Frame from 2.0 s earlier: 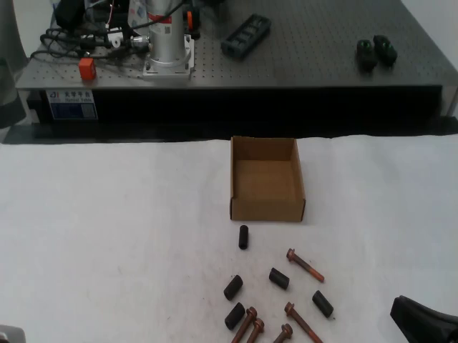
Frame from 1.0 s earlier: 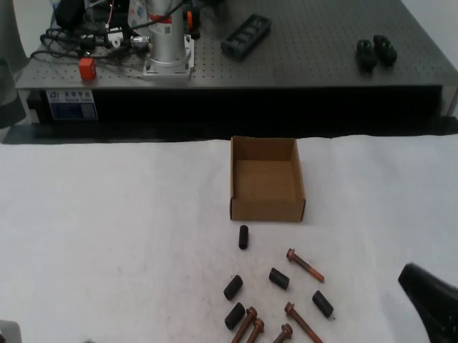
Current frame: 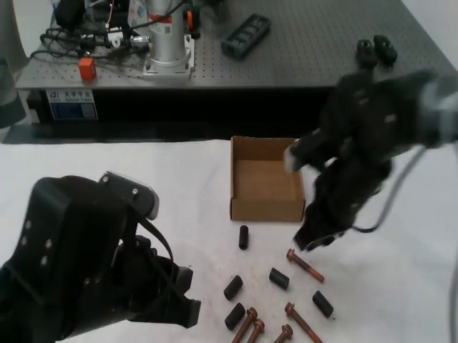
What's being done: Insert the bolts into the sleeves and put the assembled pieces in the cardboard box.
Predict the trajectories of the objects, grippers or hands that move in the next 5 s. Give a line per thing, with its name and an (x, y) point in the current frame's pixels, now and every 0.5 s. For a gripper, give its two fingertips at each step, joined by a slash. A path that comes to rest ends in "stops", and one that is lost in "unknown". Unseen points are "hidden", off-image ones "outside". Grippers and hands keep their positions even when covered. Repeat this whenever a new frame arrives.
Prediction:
copper bolt: (305, 265) (305, 267) (319, 238) (355, 230) (366, 225) (340, 202) (305, 168) (291, 184) (280, 186) (249, 152) (252, 145)
black sleeve: (233, 287) (233, 287) (233, 287) (233, 287) (233, 289) (243, 276) (272, 235) (279, 239) (272, 223) (249, 150) (253, 140)
left gripper: (172, 267)/(188, 274) (171, 284)/(188, 291) (199, 280)/(216, 286) (216, 272)/(236, 281) (223, 286)/(240, 293) (239, 277)/(249, 283) (274, 233)/(278, 245) (282, 237)/(285, 249) (275, 220)/(279, 231) (245, 147)/(257, 153) (247, 140)/(259, 144)
right gripper: (306, 242)/(320, 230) (300, 265)/(312, 256) (310, 233)/(320, 227) (345, 220)/(354, 213) (355, 215)/(363, 207) (332, 195)/(338, 184) (299, 161)/(306, 148) (285, 177)/(291, 163) (291, 184)/(296, 169) (329, 199)/(334, 184) (368, 289)/(373, 274)

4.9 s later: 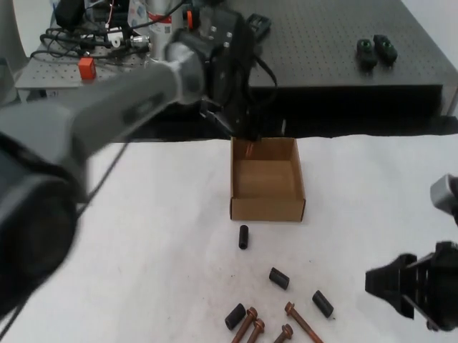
copper bolt: (253, 136) (248, 179) (247, 179) hidden hidden (247, 179) (247, 179) (247, 179) (247, 179) hidden (247, 179)
copper bolt: (253, 337) (253, 337) (253, 337) (253, 337) (253, 337) (253, 337) (253, 339) (251, 339) (243, 339) (253, 340) (252, 341)
black sleeve: (254, 131) (250, 175) (249, 174) hidden hidden hidden hidden hidden (249, 173) hidden hidden
black sleeve: (235, 316) (235, 316) (235, 316) (235, 316) (235, 316) (235, 317) (235, 318) (234, 316) (228, 308) (228, 308) hidden
left gripper: (248, 131)/(260, 135) (243, 176)/(257, 179) (222, 163)/(240, 167) (224, 225)/(243, 233) (235, 293)/(253, 302) (240, 320)/(258, 329) (242, 329)/(261, 338) (237, 328)/(257, 338) (233, 324)/(252, 336) (239, 328)/(259, 338) (235, 331)/(253, 339)
right gripper: (367, 287)/(370, 273) (372, 294)/(386, 279) (331, 307)/(348, 298) (318, 314)/(331, 307) (335, 298)/(344, 290) (345, 291)/(354, 281) (346, 294)/(355, 285) (347, 298)/(356, 288) stops

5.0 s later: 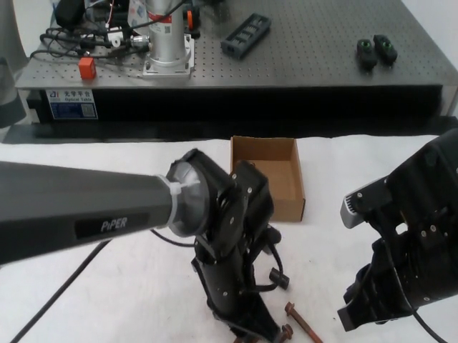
copper bolt: (244, 332) (242, 325) (251, 277) (284, 183) (285, 184) (286, 183) (294, 180) (313, 167) (272, 167) (264, 180) (263, 181)
copper bolt: (252, 341) (261, 341) stops
black sleeve: hidden hidden (336, 246) (289, 268) (283, 247) (282, 226) (291, 191) (312, 162) (270, 158) (262, 174) (262, 176)
left gripper: (235, 331)/(253, 339) (239, 322)/(249, 327) (250, 266)/(258, 272) (290, 157)/(293, 168) (291, 158)/(295, 169) (292, 157)/(295, 168) (290, 157)/(294, 168) (265, 188)/(273, 199) (218, 302)/(238, 308) (217, 315)/(234, 322) (215, 299)/(227, 305)
right gripper: (348, 299)/(356, 290) (347, 289)/(355, 279) (330, 252)/(335, 238) (282, 272)/(285, 258) (275, 252)/(279, 238) (273, 230)/(277, 216) (283, 194)/(288, 180) (304, 164)/(310, 153) (264, 159)/(277, 154) (258, 155)/(275, 152) (268, 151)/(288, 147)

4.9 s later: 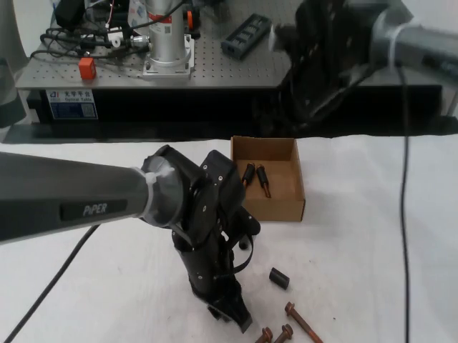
copper bolt: (305, 324) (305, 324) (306, 325) (303, 294) (296, 233) (295, 198) (293, 168) (281, 159) (270, 151) (265, 161) (268, 193)
black sleeve: (225, 309) hidden hidden hidden (248, 233) (269, 229) (284, 220) (276, 189) (268, 158) (265, 157) (270, 190)
left gripper: (216, 313)/(228, 319) (209, 244)/(220, 250) (204, 207)/(214, 214) (216, 221)/(225, 229) (246, 229)/(254, 239) (269, 227)/(276, 238) (285, 220)/(292, 231) (274, 189)/(283, 198) (263, 158)/(274, 164) (258, 156)/(270, 160) (247, 181)/(260, 186)
right gripper: (263, 129)/(283, 125) (288, 239)/(307, 234) (301, 314)/(317, 308) (294, 291)/(305, 284) (287, 222)/(296, 213) (288, 186)/(295, 174) (294, 162)/(299, 147) (317, 186)/(322, 172) (341, 211)/(345, 196) (348, 245)/(356, 230) (322, 286)/(340, 271)

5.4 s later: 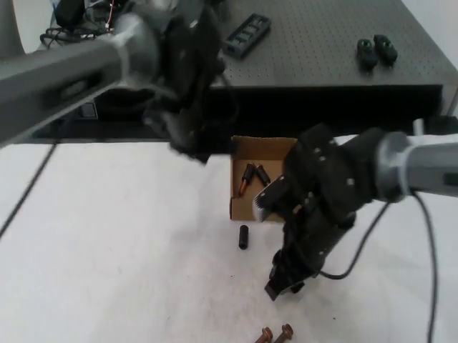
copper bolt: (261, 341) (261, 341) (261, 341) hidden hidden hidden (273, 173) (272, 172) stops
black sleeve: (279, 279) (281, 279) hidden hidden hidden hidden (265, 242) (265, 233) (267, 228) (269, 222) (270, 214)
left gripper: (189, 153)/(205, 159) (196, 225)/(213, 229) (230, 301)/(249, 305) (252, 327)/(269, 330) (261, 265)/(273, 270) (269, 202)/(277, 210) (276, 151)/(280, 161) (275, 150)/(280, 160) (273, 145)/(278, 156) (272, 144)/(276, 154) (272, 147)/(277, 158)
right gripper: (278, 288)/(298, 285) (283, 280)/(295, 275) (317, 269)/(328, 263) (350, 273)/(358, 262) (317, 265)/(324, 253) (284, 257)/(289, 243) (257, 246)/(261, 230) (257, 237)/(261, 221) (259, 232)/(262, 216) (260, 224)/(264, 209) (262, 217)/(266, 202)

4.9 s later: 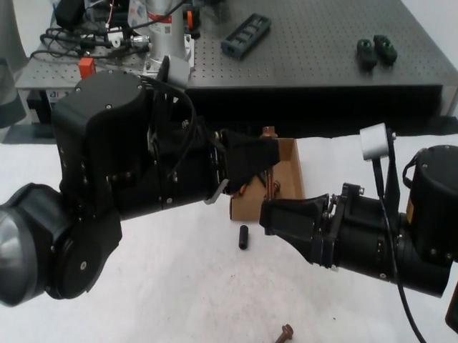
copper bolt: (266, 179) (266, 179) hidden hidden (266, 179) hidden hidden hidden hidden hidden (262, 191)
copper bolt: (270, 169) (271, 174) (304, 147) (283, 143) (276, 157) (280, 166) (283, 171) hidden hidden hidden (275, 177)
copper bolt: (280, 339) (280, 339) (280, 339) (280, 339) hidden hidden (218, 245) (168, 211) (156, 211) (159, 214) (160, 216)
black sleeve: (263, 176) (263, 176) hidden hidden (263, 176) hidden hidden hidden hidden hidden (259, 187)
black sleeve: (270, 218) (271, 197) (304, 139) (281, 135) (274, 151) (277, 161) (280, 167) hidden hidden hidden (271, 173)
black sleeve: (243, 237) (243, 237) (243, 237) hidden hidden hidden hidden (243, 237) (243, 237) (268, 258) (302, 297)
left gripper: (272, 146)/(276, 157) (274, 150)/(279, 161) (272, 230)/(283, 239) (268, 327)/(287, 330) (262, 322)/(279, 325) (246, 277)/(258, 282) (216, 233)/(226, 239) (167, 191)/(177, 198) (156, 189)/(166, 196) (159, 193)/(168, 200) (160, 194)/(169, 201)
right gripper: (261, 221)/(266, 206) (263, 200)/(268, 184) (295, 142)/(302, 132) (276, 139)/(286, 132) (268, 155)/(281, 150) (272, 166)/(286, 162) (264, 186)/(280, 183) (236, 220)/(257, 216) (236, 238)/(251, 236) (261, 263)/(274, 261) (294, 302)/(307, 299)

